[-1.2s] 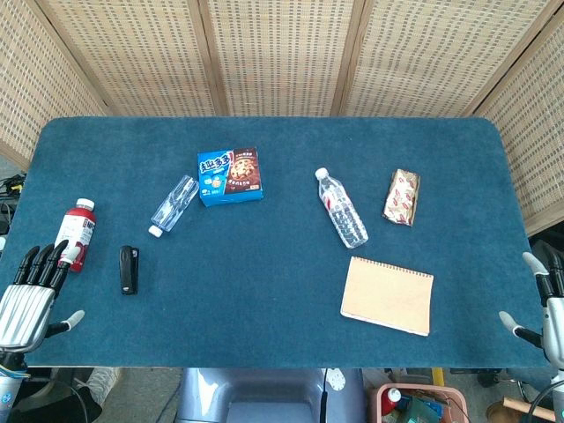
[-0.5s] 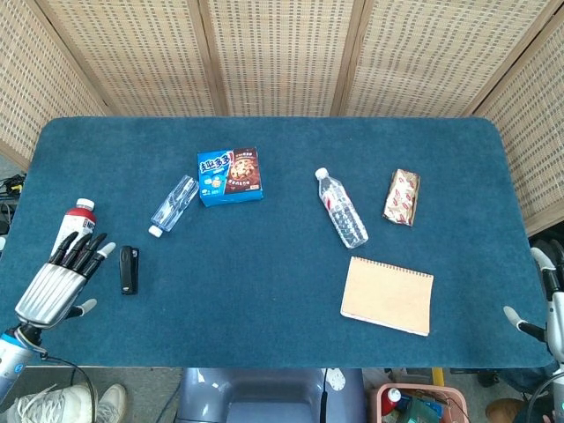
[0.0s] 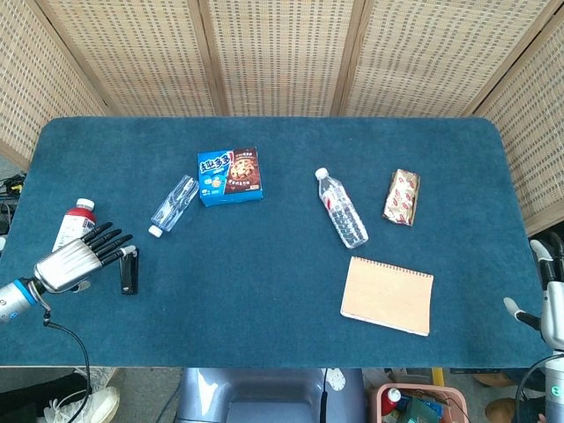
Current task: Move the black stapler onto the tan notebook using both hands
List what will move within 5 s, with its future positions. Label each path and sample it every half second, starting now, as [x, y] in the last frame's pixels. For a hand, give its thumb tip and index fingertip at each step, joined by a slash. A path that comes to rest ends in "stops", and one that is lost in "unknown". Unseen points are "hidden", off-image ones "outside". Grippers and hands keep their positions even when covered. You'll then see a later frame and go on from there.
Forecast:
black stapler: [129, 270] [129, 270] [129, 270] [150, 263] [231, 270] [277, 282] [285, 286] stops
left robot hand: [89, 284]/[135, 249] [114, 293]/[159, 267] [124, 287]/[144, 275] [146, 281]/[167, 273] [228, 289]/[245, 290] [278, 304]/[302, 311] [257, 277]/[296, 279] [168, 261]/[190, 234] [55, 271]/[36, 203] [47, 288]/[25, 220] [47, 287]/[26, 219]
right robot hand: [505, 299]/[531, 241] [509, 297]/[538, 240] [513, 296]/[544, 239] [512, 296]/[544, 239] [521, 296]/[555, 240] [530, 297]/[562, 243] [523, 298]/[556, 243] [487, 294]/[504, 237] [435, 286]/[424, 229] [310, 294]/[277, 277] [287, 301]/[256, 290]

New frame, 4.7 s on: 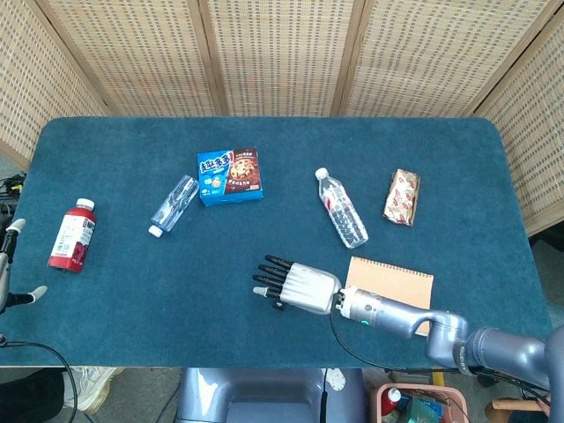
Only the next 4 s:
black stapler: [285, 286] [285, 286] [286, 286] [297, 277] [351, 270] [374, 290] [374, 303] stops
left robot hand: [46, 288]/[24, 220] [48, 286]/[27, 219] [49, 286]/[29, 218] [53, 286]/[33, 218] [59, 288]/[43, 221] [60, 290]/[45, 222] [63, 290]/[48, 223] [63, 292]/[50, 224] [67, 307]/[53, 241]
right robot hand: [287, 300]/[254, 290] [286, 301]/[257, 290] [289, 300]/[269, 293] [298, 289]/[276, 280] [348, 280]/[330, 265] [366, 295]/[354, 276] [365, 307]/[352, 278] [368, 300]/[352, 258] [449, 298]/[449, 241]

